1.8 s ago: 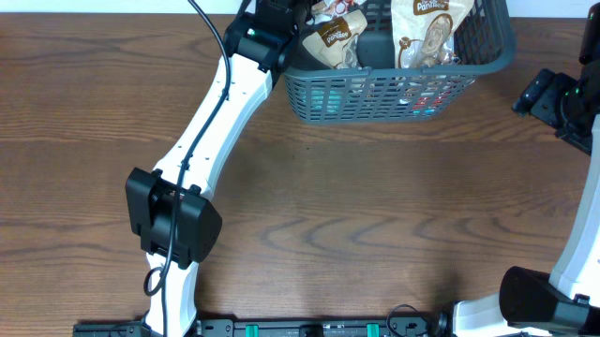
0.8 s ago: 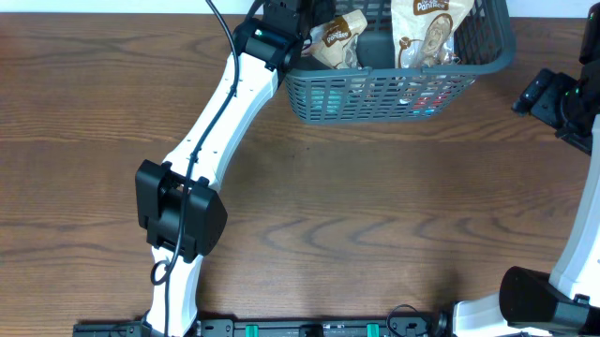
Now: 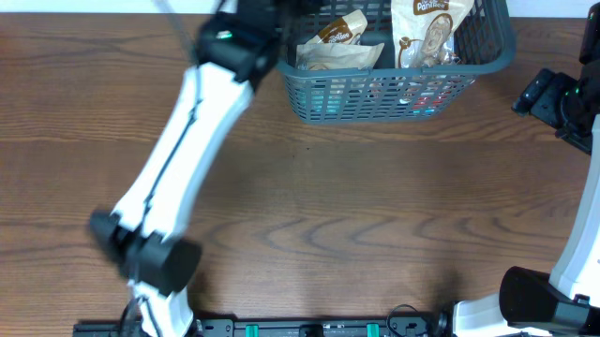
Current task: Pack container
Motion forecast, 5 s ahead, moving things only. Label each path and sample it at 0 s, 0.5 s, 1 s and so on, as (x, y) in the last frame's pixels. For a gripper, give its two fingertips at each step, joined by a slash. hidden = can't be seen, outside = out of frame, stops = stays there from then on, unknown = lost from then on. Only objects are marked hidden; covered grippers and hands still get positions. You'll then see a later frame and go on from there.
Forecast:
robot's left gripper: outside (130, 20)/(186, 4) (37, 157)/(103, 139) outside/(42, 254) outside/(21, 297) outside/(21, 297) outside/(28, 300) outside/(82, 261) (20, 203)/(119, 204) (57, 182)/(140, 180) (74, 177)/(151, 176)

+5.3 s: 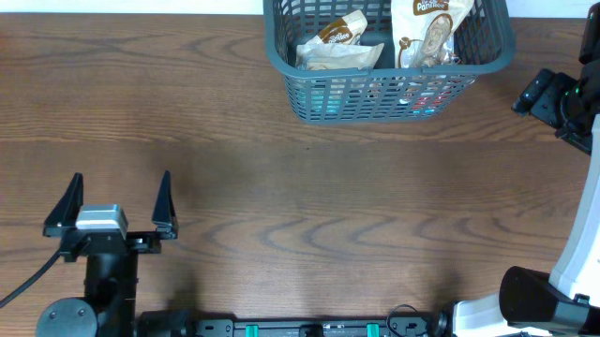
robot's left gripper: (83, 174)/(157, 173) (101, 177)/(168, 176) (117, 181)/(178, 180) (126, 182)/(184, 182) (131, 184)/(187, 184) (139, 189)/(192, 189) stops
robot's right gripper: (533, 108)/(591, 142) (533, 108)/(591, 142) (533, 108)/(591, 142) (533, 108)/(591, 142) (533, 108)/(591, 142) (533, 108)/(591, 142) (533, 108)/(591, 142) (533, 108)/(591, 142) (533, 108)/(591, 142) (541, 100)/(598, 136) (559, 32)/outside

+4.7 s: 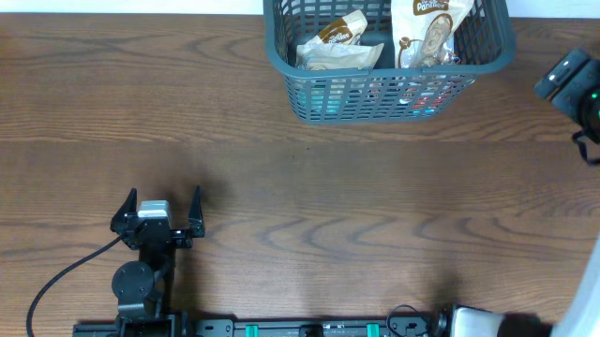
robot's right gripper: (565, 66)/outside (551, 38)/outside (555, 81)/outside (489, 141)/(551, 149) (466, 161)/(529, 163) (449, 167)/(509, 166) (452, 174)/(514, 172) (447, 175)/(507, 173) (424, 183)/(478, 178) (414, 193)/(466, 183) (414, 192)/(466, 183)

